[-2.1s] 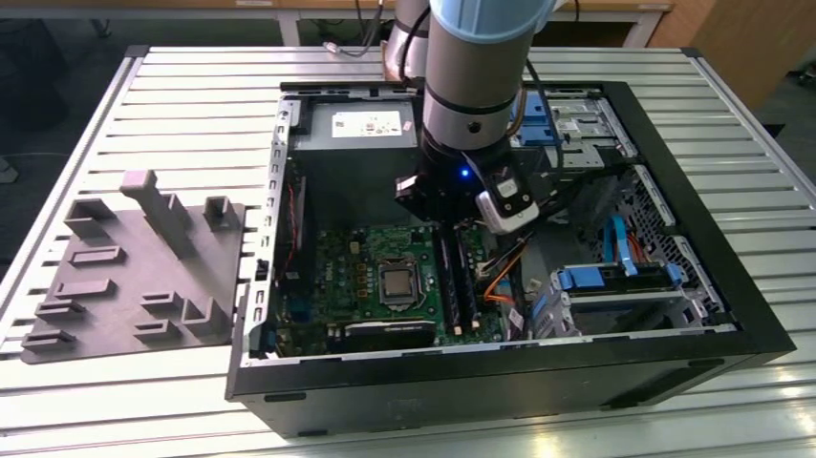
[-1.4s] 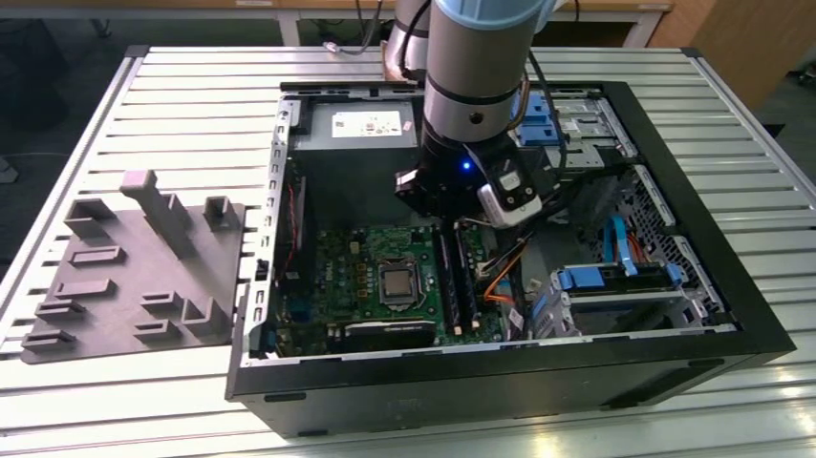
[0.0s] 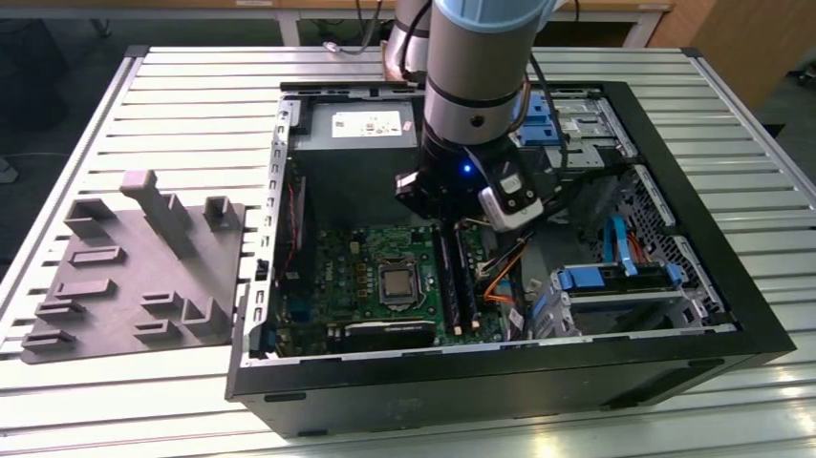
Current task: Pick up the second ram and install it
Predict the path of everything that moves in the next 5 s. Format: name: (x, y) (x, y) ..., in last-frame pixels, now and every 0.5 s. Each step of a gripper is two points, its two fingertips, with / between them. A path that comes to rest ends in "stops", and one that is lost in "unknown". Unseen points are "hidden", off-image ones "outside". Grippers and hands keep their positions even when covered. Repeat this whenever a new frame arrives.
gripper: (446, 229)/(446, 229) (447, 231)/(446, 231) (447, 232)/(446, 232) (447, 234)/(447, 234) (448, 237)/(447, 237) (448, 238)/(447, 238) (448, 240)/(448, 240) stops

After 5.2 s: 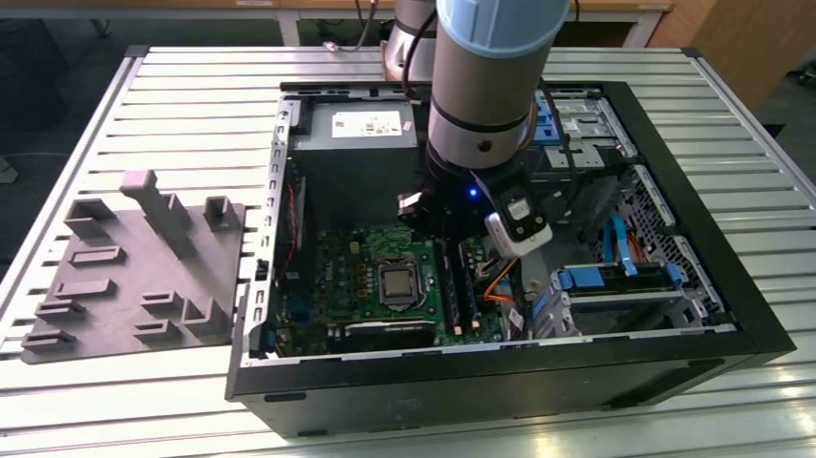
gripper: (450, 247)/(449, 247) (450, 250)/(450, 250) (451, 253)/(450, 253) (451, 255)/(451, 255) (451, 257)/(451, 257) (452, 259)/(451, 259) (452, 261)/(452, 261) (453, 264)/(452, 264) (453, 267)/(453, 267) stops

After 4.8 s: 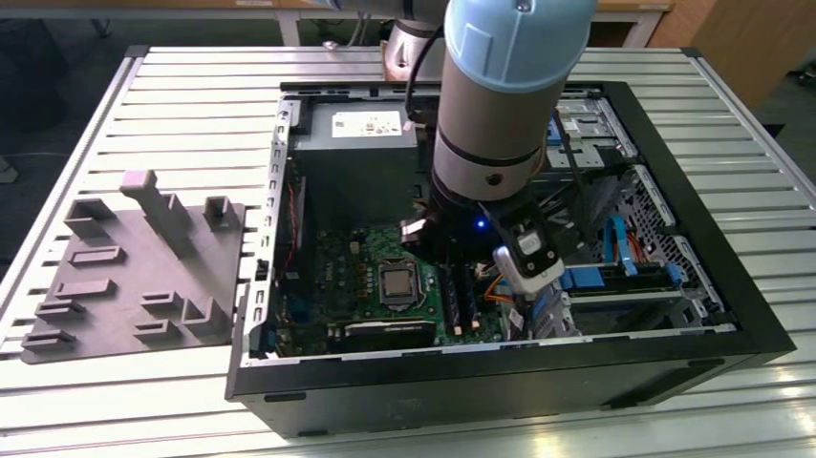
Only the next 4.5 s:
gripper: (454, 272)/(454, 272) (455, 274)/(454, 274) (456, 277)/(455, 277) (456, 280)/(456, 280) (457, 283)/(456, 283) (457, 286)/(457, 286) stops

